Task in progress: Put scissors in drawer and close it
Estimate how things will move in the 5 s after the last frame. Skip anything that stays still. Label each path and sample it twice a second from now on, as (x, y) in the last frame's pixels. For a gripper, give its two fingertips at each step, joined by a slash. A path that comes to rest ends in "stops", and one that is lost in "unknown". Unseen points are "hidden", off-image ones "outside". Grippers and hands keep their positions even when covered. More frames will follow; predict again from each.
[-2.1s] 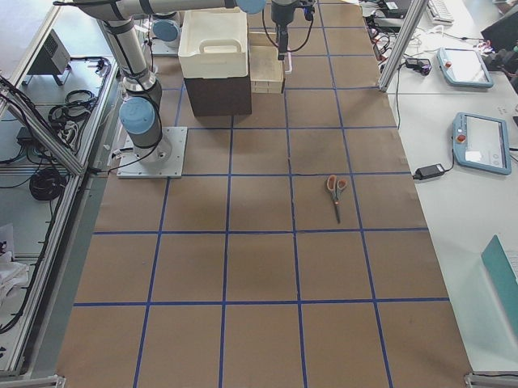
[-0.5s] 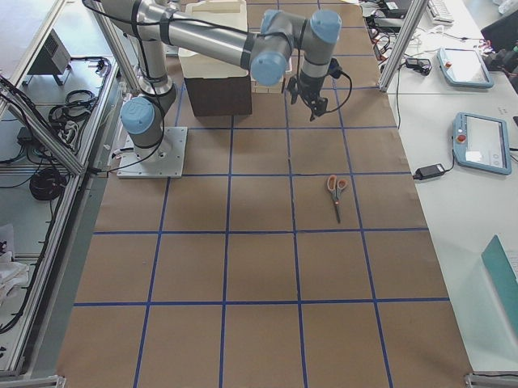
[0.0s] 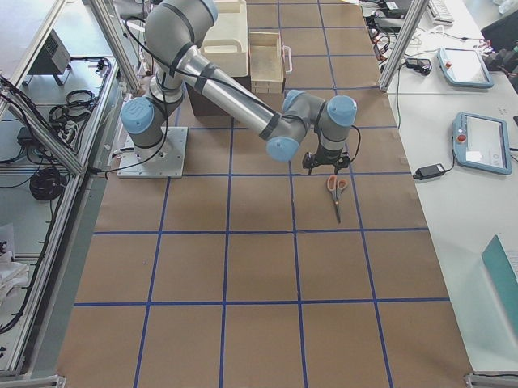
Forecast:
orange-handled scissors: (337, 195) (337, 195) (337, 195) (336, 195) (335, 195) (336, 189) (339, 173) (324, 126) (301, 67) (281, 57) (268, 53)
robot's right gripper: (311, 172)/(335, 172) (317, 190)/(339, 187) (322, 191)/(344, 188) (324, 195)/(346, 193) (324, 198)/(344, 196) (329, 199)/(338, 198) (334, 181)/(344, 180) (327, 127)/(337, 127) (295, 66)/(304, 66) (271, 49)/(279, 49) (263, 56)/(271, 56)

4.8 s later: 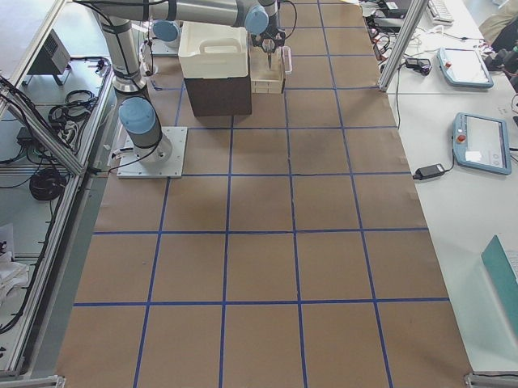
orange-handled scissors: (269, 51) (267, 55) (266, 59) stops
robot's left gripper: outside outside outside outside outside outside outside outside outside/(288, 7) (293, 21)/(297, 31) (294, 42)/(298, 53)
robot's right gripper: (265, 54)/(274, 54) (262, 57)/(269, 57) (261, 59)/(269, 60) (259, 52)/(278, 52) (274, 43)/(296, 45) (282, 54)/(301, 65) (283, 49)/(291, 63) (281, 43)/(283, 58) (285, 36)/(287, 53) (284, 36)/(283, 53) (283, 38)/(282, 54)

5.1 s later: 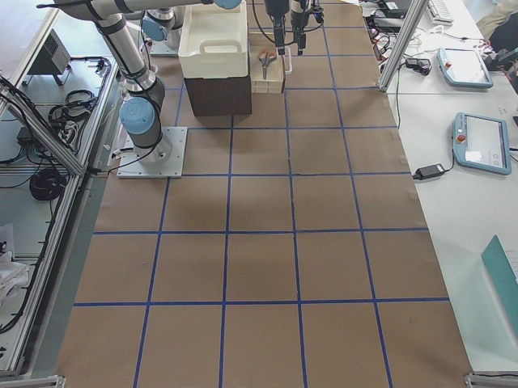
orange-handled scissors: (265, 61) (265, 61) (265, 61) (264, 61) (260, 61) (257, 61) (251, 61) (247, 61) stops
wooden drawer with white handle: (267, 62) (267, 62) (267, 62) (265, 62) (262, 62) (259, 62) (252, 62) (248, 62) stops
robot's left gripper: (294, 45)/(298, 56) (293, 55)/(297, 66) (290, 56)/(295, 68) (286, 55)/(290, 67) (280, 53)/(286, 65) (276, 52)/(281, 65) (270, 54)/(274, 67) (264, 54)/(269, 68) (269, 52)/(274, 66) (275, 53)/(280, 66) (268, 53)/(273, 67)

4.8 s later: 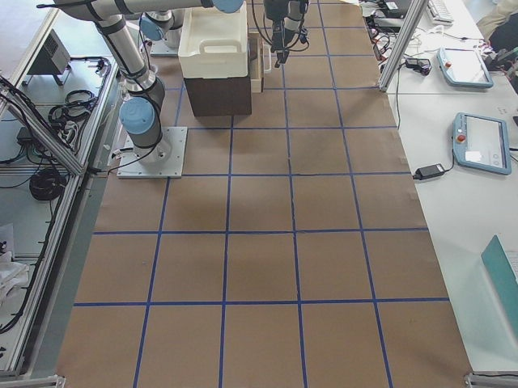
wooden drawer with white handle: (246, 62) (241, 62) (237, 62) stops
robot's left gripper: (271, 53)/(275, 67) (264, 52)/(268, 66) (259, 52)/(263, 67) (257, 52)/(261, 67) (258, 51)/(261, 66) (270, 47)/(274, 61) (295, 27)/(300, 38) outside/(305, 8) outside outside outside

